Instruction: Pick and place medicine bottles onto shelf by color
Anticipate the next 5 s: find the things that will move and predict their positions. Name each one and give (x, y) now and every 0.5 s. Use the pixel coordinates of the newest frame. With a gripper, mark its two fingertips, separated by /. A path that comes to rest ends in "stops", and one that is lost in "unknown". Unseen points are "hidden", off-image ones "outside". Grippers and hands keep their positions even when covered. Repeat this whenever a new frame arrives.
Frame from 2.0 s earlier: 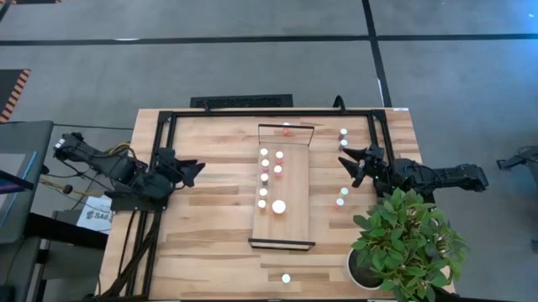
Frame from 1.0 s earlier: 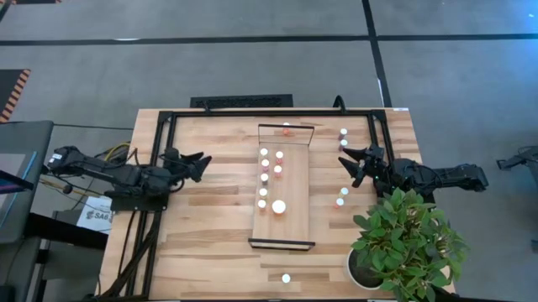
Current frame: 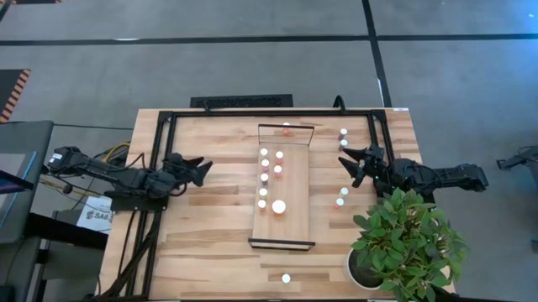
robot's left gripper: (204, 158)/(212, 162) (212, 175)/(217, 174) (207, 166)/(215, 170) stops
robot's right gripper: (338, 158)/(342, 149) (338, 158)/(342, 149) (338, 158)/(342, 149) (338, 158)/(342, 149) (340, 153)/(344, 145) (344, 137)/(351, 130) (332, 123)/(342, 123) (319, 116)/(330, 122) (304, 115)/(316, 119) (294, 120)/(307, 122) (288, 127)/(300, 129)

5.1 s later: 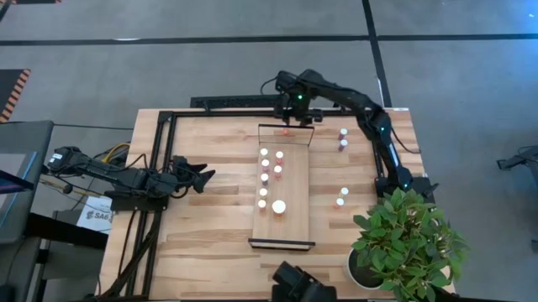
orange medicine bottle: (286, 129) (286, 129) (286, 129) (286, 129) (286, 129) (285, 129) (283, 129) (282, 128) (286, 115) (296, 104) (311, 106)
robot's right gripper: (286, 128)/(299, 130) (282, 124)/(294, 126) (279, 125)/(291, 126) (284, 128)/(296, 129) (282, 126)/(294, 126) (280, 132)/(291, 131) (278, 130)/(289, 129) (278, 129)/(284, 129) (278, 122)/(285, 121) (290, 108)/(296, 107) (308, 105)/(316, 105)

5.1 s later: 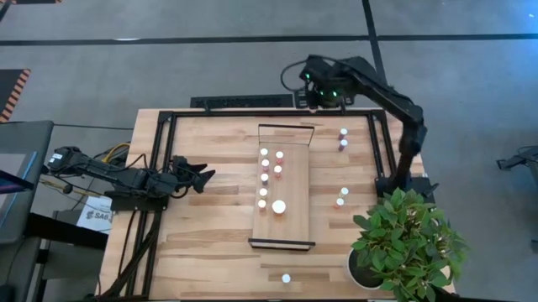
orange medicine bottle: (314, 107) (319, 137) (295, 160) (290, 159) (291, 157) stops
robot's right gripper: (312, 108)/(319, 108) (324, 145)/(331, 145) (296, 167)/(302, 165) (286, 160)/(292, 159) (286, 157)/(294, 156) (289, 157)/(297, 157) (292, 158)/(299, 158) (288, 155)/(296, 155) (286, 154)/(298, 154) (296, 147)/(310, 148) (329, 141)/(342, 145)

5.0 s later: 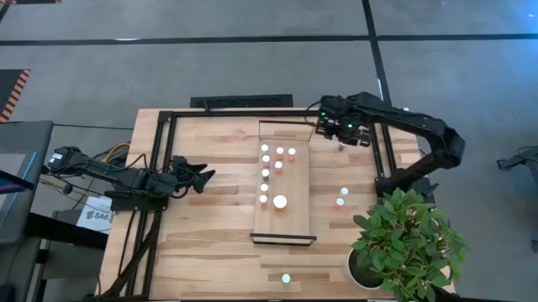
dark purple medicine bottle: (343, 145) (343, 145) (343, 145) (343, 145) (342, 146) (340, 147) (336, 152) (335, 154) (321, 154) (306, 153) (302, 153)
robot's right gripper: (329, 141)/(342, 145) (335, 142)/(346, 148) (335, 142)/(345, 148) (336, 143)/(346, 150) (337, 142)/(345, 147) (336, 145)/(341, 149) (334, 149)/(340, 152) (332, 153)/(339, 156) (318, 156)/(325, 158) (302, 154)/(309, 153) (298, 153)/(305, 152)

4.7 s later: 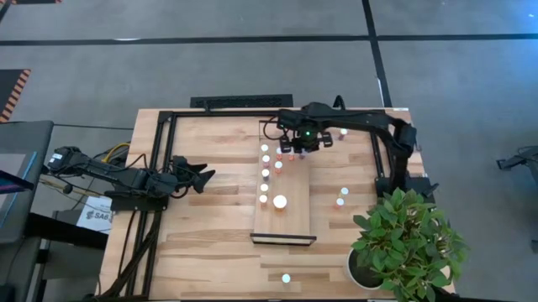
robot's right gripper: (300, 154)/(306, 153) (298, 153)/(305, 152) (299, 158)/(306, 157) (299, 158)/(306, 157) (297, 158)/(307, 157) (298, 156)/(309, 155) (317, 143)/(326, 144) (336, 143)/(343, 146) (336, 137)/(343, 141) (334, 132)/(348, 141) (336, 133)/(350, 140)

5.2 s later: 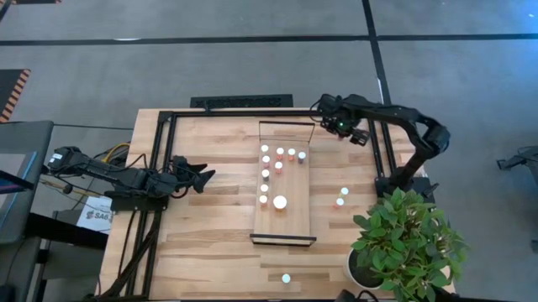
dark purple medicine bottle: (342, 134) (342, 134) (342, 134) (342, 134) (340, 136) (337, 138) (344, 138) (340, 157) hidden hidden hidden
robot's right gripper: (336, 135)/(350, 142) (336, 132)/(349, 139) (337, 129)/(349, 135) (339, 130)/(347, 134) (339, 132)/(345, 135) (335, 135)/(341, 137) (344, 135)/(350, 139) (341, 151)/(347, 154) (331, 171)/(338, 172) (314, 175)/(321, 175) (295, 172)/(302, 171)

